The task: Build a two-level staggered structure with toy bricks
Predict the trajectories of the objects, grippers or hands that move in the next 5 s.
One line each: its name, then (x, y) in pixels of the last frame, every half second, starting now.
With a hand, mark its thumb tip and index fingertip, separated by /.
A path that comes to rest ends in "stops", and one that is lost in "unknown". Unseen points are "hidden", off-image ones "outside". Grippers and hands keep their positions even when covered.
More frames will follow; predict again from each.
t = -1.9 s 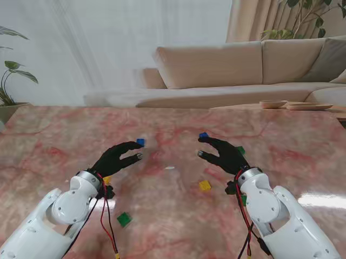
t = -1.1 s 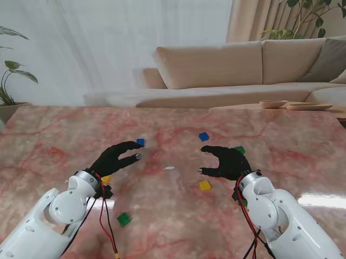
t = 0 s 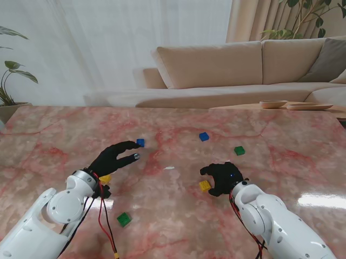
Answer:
yellow toy brick: (205, 186) (205, 186) (195, 182) (184, 173) (181, 172) stops
green toy brick: (124, 219) (124, 219) (124, 219) (124, 219) (124, 219) (124, 219) (124, 219) (124, 219) (124, 219) (124, 219) (128, 211)
left hand: (138, 156)/(139, 146) (138, 155)/(139, 146) (136, 155)/(138, 146) (134, 155)/(135, 146) (131, 157)/(132, 148) (128, 162)/(130, 152) (127, 183)/(132, 166) (117, 203)/(132, 188) (112, 218)/(131, 204) (116, 225)/(130, 212) (123, 217)/(132, 206)
right hand: (210, 192)/(202, 173) (208, 192)/(203, 180) (196, 188)/(195, 176) (184, 178)/(183, 167) (181, 178)/(180, 167) (178, 180)/(178, 160) (182, 174)/(183, 152) (185, 174)/(187, 151) (187, 175)/(189, 151) (187, 174)/(190, 150) (189, 172)/(192, 149)

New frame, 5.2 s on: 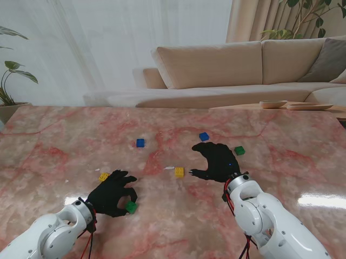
green toy brick: (131, 207) (149, 185) (160, 178) (165, 175) (169, 173) stops
left hand: (126, 212)/(133, 201) (145, 190)/(150, 180) (157, 184)/(160, 172) (163, 180)/(165, 169) (167, 178)/(169, 167) (169, 178)/(172, 166) (171, 179)/(176, 159) (171, 169)/(172, 143) (159, 165)/(159, 144) (154, 166)/(154, 146) (151, 166)/(151, 147)
right hand: (190, 172)/(193, 149) (195, 171)/(198, 148) (198, 170)/(202, 148) (200, 170)/(204, 148) (202, 171)/(205, 149) (203, 172)/(207, 149) (204, 171)/(208, 149) (208, 169)/(212, 146) (215, 165)/(220, 144) (228, 167)/(233, 146) (245, 180)/(250, 156)

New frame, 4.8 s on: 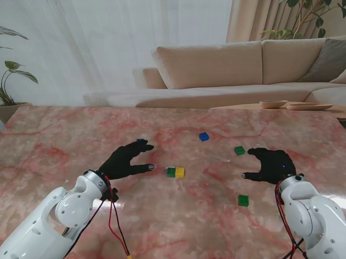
green toy brick: (243, 201) (243, 201) (243, 201) (242, 201) (241, 201) (241, 201) (241, 200) (241, 196) (226, 179) (206, 172) (192, 171)
left hand: (153, 167)/(153, 147) (148, 165)/(148, 146) (145, 163)/(145, 145) (144, 163)/(144, 145) (144, 163)/(144, 145) (143, 162)/(143, 145) (142, 162)/(143, 145) (141, 162)/(142, 145) (141, 161)/(141, 145) (145, 162)/(145, 146) (145, 163)/(145, 146)
right hand: (243, 175)/(249, 152) (250, 188)/(253, 162) (250, 195)/(251, 171) (247, 198)/(248, 177) (247, 202)/(244, 182) (246, 207)/(239, 188) (244, 206)/(240, 193) (243, 202)/(240, 189) (229, 184)/(225, 172) (208, 178)/(205, 166) (194, 177)/(192, 165)

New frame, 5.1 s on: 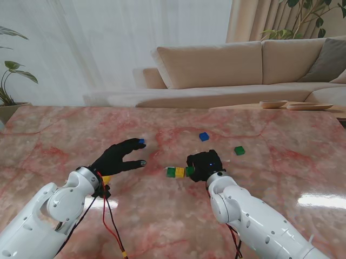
right hand: (192, 177)/(190, 165) (190, 178)/(189, 166) (189, 178)/(188, 166) (189, 178)/(188, 167) (188, 179)/(187, 167) (184, 179)/(185, 163) (191, 170)/(193, 148) (219, 158)/(216, 137) (240, 154)/(230, 133) (245, 154)/(235, 136) (245, 154)/(237, 140)

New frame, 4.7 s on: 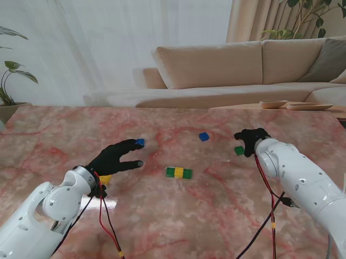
green toy brick: (240, 151) (238, 150) (238, 149) (238, 149) (238, 149) (239, 151) (235, 157) (220, 167) (206, 174) (200, 176) (196, 175)
right hand: (247, 155)/(236, 138) (244, 154)/(238, 141) (242, 154)/(238, 143) (241, 156)/(234, 142) (241, 156)/(234, 143) (242, 156)/(237, 145) (237, 162)/(234, 151) (222, 173)/(219, 161) (207, 180)/(205, 168) (201, 183)/(199, 170) (197, 182)/(196, 169)

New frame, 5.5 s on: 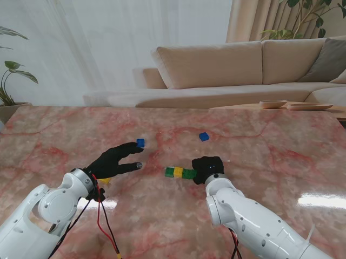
right hand: (196, 181)/(195, 168) (196, 181)/(195, 168) (196, 181)/(195, 168) (194, 181)/(194, 169) (192, 182)/(193, 167) (191, 178)/(194, 157) (199, 162)/(198, 140) (210, 149)/(201, 130) (212, 147)/(203, 128) (213, 148)/(204, 132) (214, 150)/(205, 135)

